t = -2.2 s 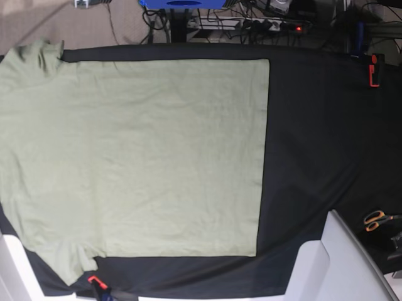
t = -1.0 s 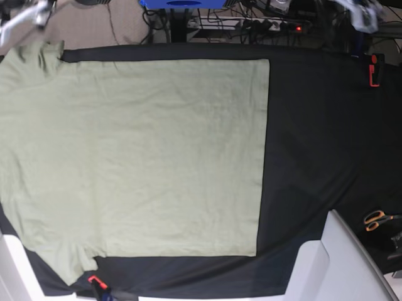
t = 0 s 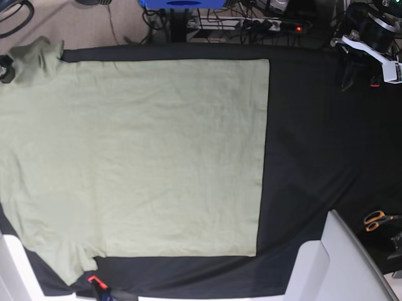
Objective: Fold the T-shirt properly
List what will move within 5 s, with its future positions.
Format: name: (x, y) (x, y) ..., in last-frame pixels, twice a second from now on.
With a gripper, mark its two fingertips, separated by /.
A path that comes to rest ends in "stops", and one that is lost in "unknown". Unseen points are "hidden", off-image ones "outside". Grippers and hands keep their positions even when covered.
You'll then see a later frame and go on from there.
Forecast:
robot's left gripper: (357, 90)/(341, 88) (357, 89)/(341, 87) (356, 89)/(341, 87) (356, 89)/(340, 87) (328, 83)/(313, 81) (318, 83)/(299, 82) (274, 75)/(256, 76) (250, 77)/(232, 79) (240, 72)/(240, 72) (246, 89)/(246, 89) (239, 96)/(239, 96)
robot's right gripper: (6, 83)/outside (8, 86)/outside (2, 93)/outside outside (16, 87)/(4, 70) (20, 76)/(20, 75) (20, 76)/(20, 76) (19, 76)/(19, 75) (22, 77)/(21, 77) (18, 85)/(18, 85) (1, 106)/(1, 106)

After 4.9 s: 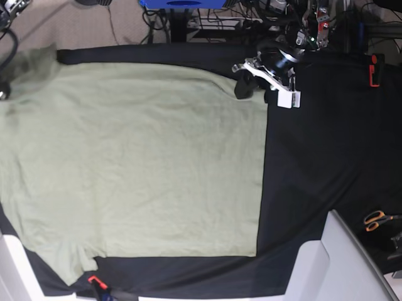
light green T-shirt: (127, 161) (126, 168) (126, 175) (127, 181) (128, 187) (128, 192) stops
robot's left gripper: (240, 97)/(240, 97) (233, 106)/(232, 106) (238, 138)/(238, 138) (239, 149)/(239, 149) (242, 158)/(241, 158) (243, 173)/(243, 173) (247, 181)/(246, 181) (298, 204)/(267, 213) (295, 128)/(269, 135) (258, 130)/(233, 142) (254, 142)/(232, 156)
robot's right gripper: (6, 99)/(5, 99) (1, 123)/(0, 123) (6, 138)/(5, 137) (8, 154)/(7, 153) (12, 173)/(11, 173) (17, 174)/(16, 173) (14, 186)/(9, 181) outside outside (1, 144)/(2, 123) outside

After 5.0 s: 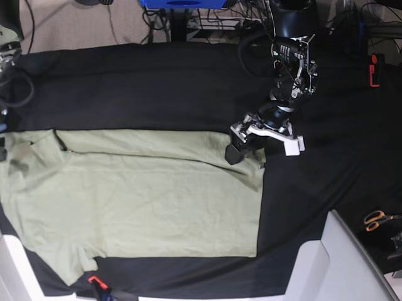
light green T-shirt: (129, 194) (129, 194) (130, 194) (130, 194) (130, 194) (131, 189) (132, 177) (134, 165) (137, 144) (142, 129) (145, 124)
robot's left gripper: (254, 142)/(232, 156) (255, 138)/(233, 152) (276, 117)/(253, 135) (268, 135)/(247, 154) (258, 141)/(236, 160) (241, 143)/(239, 144) (241, 144)/(240, 145) (252, 123)/(251, 123) (268, 90)/(267, 90) (282, 67)/(282, 67) (287, 61)/(284, 63)
robot's right gripper: outside (4, 151)/(4, 149) (4, 150)/(4, 149) (7, 148)/(7, 148) (7, 147)/(7, 146) (7, 145)/(7, 145) (7, 145)/(7, 145) (2, 133)/(2, 133) (0, 98)/(0, 97) (7, 77)/(7, 77) (14, 79)/(10, 66)

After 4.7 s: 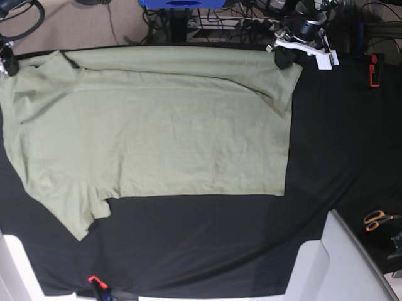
robot's left gripper: (284, 66)/(284, 66) (297, 57)/(275, 69) (350, 73)/(336, 85) (345, 75)/(345, 75) (340, 68)/(340, 68) (343, 70)/(343, 70) (347, 75)/(347, 75) (333, 84)/(333, 84) (358, 79)/(358, 79) (362, 78)/(362, 78) (362, 77)/(362, 77)
robot's right gripper: (9, 76)/(9, 75) (6, 78)/(1, 64) (18, 96)/(10, 91) (51, 83)/(51, 83) (52, 110)/(51, 109) (42, 115)/(42, 115) (64, 66)/(50, 61) (23, 173)/(10, 171) (22, 173)/(10, 167) (24, 171)/(7, 163) (16, 165)/(15, 164)

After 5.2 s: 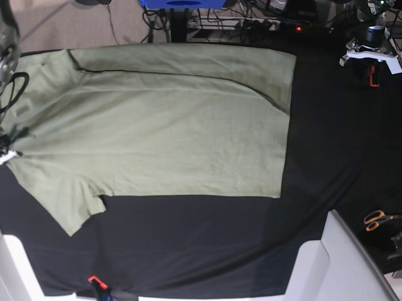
light green T-shirt: (140, 124) (142, 124) (143, 123) (143, 123) (143, 123) (143, 123) (143, 123) (143, 123) (143, 123) (142, 123) (144, 114)
robot's left gripper: (361, 77)/(361, 77) (361, 78)/(361, 78) (361, 80)/(361, 80) (362, 81)/(362, 81) (362, 76)/(362, 76) (361, 76)/(361, 76) (362, 82)/(362, 82) (351, 90)/(351, 90) (315, 134)/(298, 142) (280, 140)/(269, 145) (281, 132)/(281, 132)
robot's right gripper: (7, 164)/(6, 163) (13, 156)/(12, 156) (18, 132)/(16, 132) (24, 173)/(2, 171) (28, 171)/(10, 162) (32, 165)/(22, 161) (31, 162)/(29, 161) (22, 169)/(21, 169) (20, 177)/(19, 177) (21, 172)/(20, 172) (22, 169)/(21, 169)

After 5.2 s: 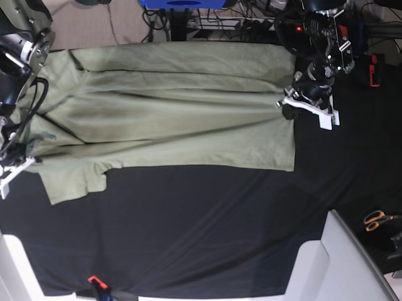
light green T-shirt: (146, 109) (145, 109) (145, 110) (145, 110) (145, 110) (146, 114) (148, 119) stops
robot's left gripper: (290, 117)/(289, 117) (311, 121)/(287, 127) (306, 151)/(282, 160) (294, 168)/(275, 177) (291, 164)/(287, 166) (294, 173)/(293, 173) (307, 196)/(307, 196) (311, 197)/(311, 197) (312, 192)/(311, 192) (318, 175)/(299, 183) (301, 180)/(281, 192)
robot's right gripper: (22, 168)/(21, 168) (23, 166)/(22, 166) (22, 164)/(22, 164) (22, 164)/(21, 164) (22, 164)/(21, 164) (17, 172)/(16, 172) (13, 189)/(12, 189) (35, 192)/(35, 192) (33, 192)/(32, 192) (33, 191)/(33, 191) (34, 186)/(33, 186)

